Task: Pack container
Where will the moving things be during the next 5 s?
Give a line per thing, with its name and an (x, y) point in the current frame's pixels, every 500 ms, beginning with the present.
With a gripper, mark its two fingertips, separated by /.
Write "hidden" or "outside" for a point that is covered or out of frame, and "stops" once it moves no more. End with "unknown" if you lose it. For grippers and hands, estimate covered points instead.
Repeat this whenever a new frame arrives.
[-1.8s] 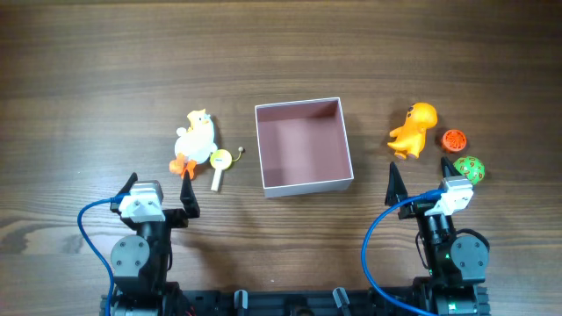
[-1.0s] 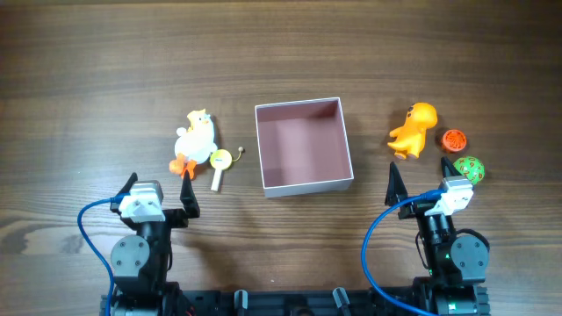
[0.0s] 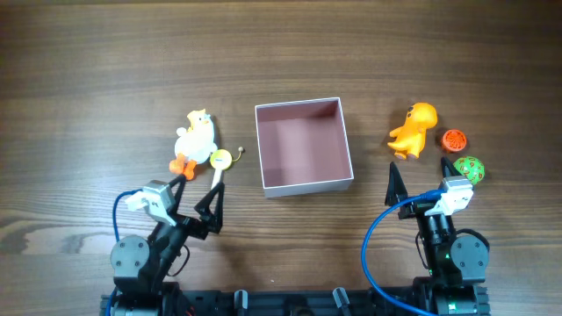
white plush duck: (194, 144) (194, 144) (194, 144) (194, 144) (194, 144) (177, 115) (257, 142) (290, 152) (287, 152) stops
robot's left gripper: (184, 176)/(220, 183) (216, 186)/(244, 207) (171, 174)/(212, 178) (162, 129)/(204, 118) (179, 141)/(207, 139) (177, 110)/(179, 110) (255, 129)/(256, 129) (300, 147)/(302, 147) (279, 137)/(281, 136) (280, 146)/(281, 145) (285, 146)/(287, 145)

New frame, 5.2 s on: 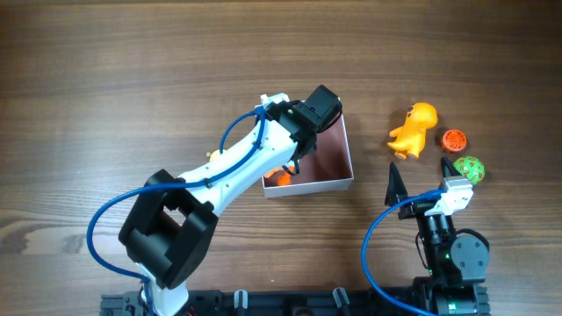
robot's left gripper: (281, 148)/(289, 145) (267, 152)/(300, 143) (224, 119)/(273, 108) (194, 149)/(231, 146) (194, 166)/(237, 165) (203, 176)/(244, 177) (206, 180)/(243, 181) (207, 179)/(241, 180) (219, 181)/(227, 181) (214, 163)/(226, 163) (209, 180)/(230, 177)

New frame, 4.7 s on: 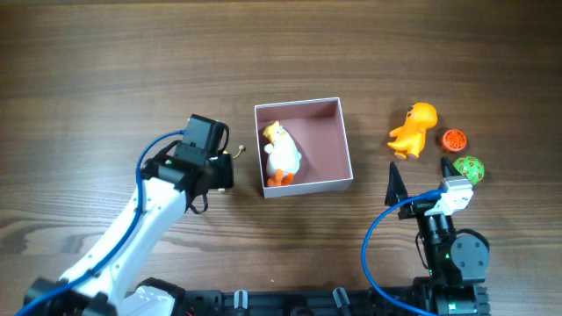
yellow rattle drum with wooden handle: (222, 164) (222, 164) (222, 164) (222, 164) (220, 157) (232, 135) (286, 123) (318, 143) (327, 165) stops
robot's left gripper: (207, 170)/(228, 170) (212, 179)/(232, 177) (214, 181)/(232, 179) (217, 180)/(229, 179) (221, 181)/(222, 181) (220, 134)/(222, 134) (280, 116)/(282, 117) (293, 115)/(297, 120) (235, 87)/(260, 91) (121, 111)/(165, 84) (121, 111)/(165, 84)

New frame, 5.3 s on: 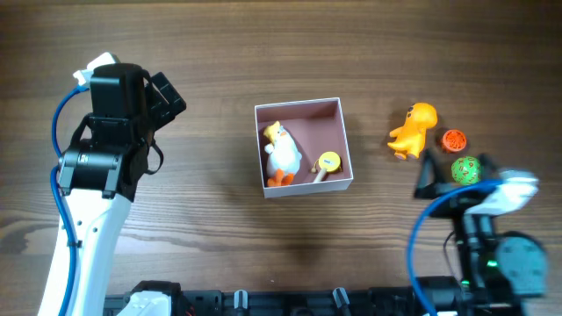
orange toy dinosaur: (414, 131) (414, 131) (414, 131) (414, 131) (414, 131) (414, 131) (414, 131) (396, 123) (350, 119) (324, 143) (320, 144)
robot's right gripper: (432, 148)/(482, 153) (421, 106)/(474, 113) (391, 119)/(434, 127) (406, 122)/(445, 133) (407, 125)/(434, 133) (408, 129)/(428, 134) (405, 133)/(424, 138) (410, 109)/(412, 109) (338, 129)/(340, 128) (324, 149)/(326, 148) (314, 152)/(335, 145)

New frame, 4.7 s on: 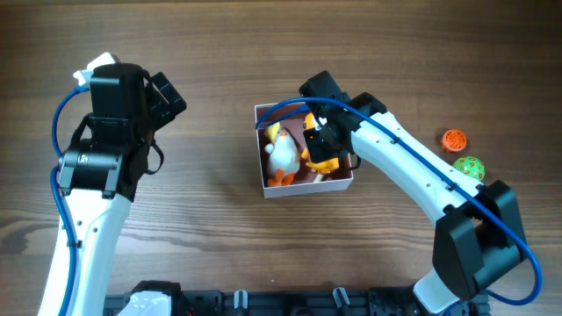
small orange round toy: (454, 140) (454, 140) (454, 140) (454, 140) (450, 139) (440, 136) (433, 135) (430, 135) (434, 117) (385, 103) (308, 98)
robot's right gripper: (323, 149)/(325, 148) (317, 155)/(340, 147) (398, 101)/(448, 107) (445, 114)/(486, 132) (430, 127)/(469, 141) (415, 128)/(450, 142) (417, 131)/(443, 139) (422, 132)/(439, 138) (422, 132)/(440, 138) (389, 93)/(411, 93) (267, 114)/(286, 103)

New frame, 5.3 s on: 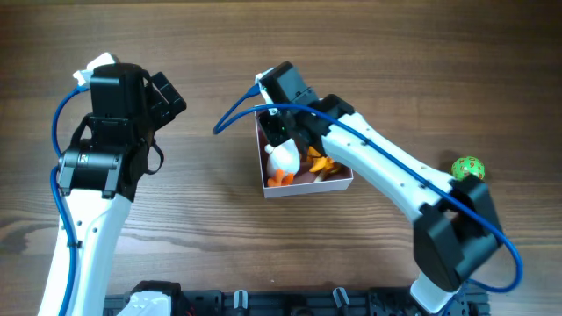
green ball with red marks: (468, 170) (468, 170) (468, 170) (468, 170) (468, 170) (468, 170) (466, 171) (411, 125) (333, 115) (303, 133) (299, 138)
robot's right gripper: (263, 126)/(281, 115) (268, 132)/(286, 123) (275, 128)/(308, 112) (426, 105)/(474, 122) (443, 145)/(480, 172) (448, 153)/(481, 182) (453, 165)/(473, 187) (430, 123)/(438, 127) (315, 122)/(325, 118) (286, 154)/(319, 138) (295, 124)/(305, 120)

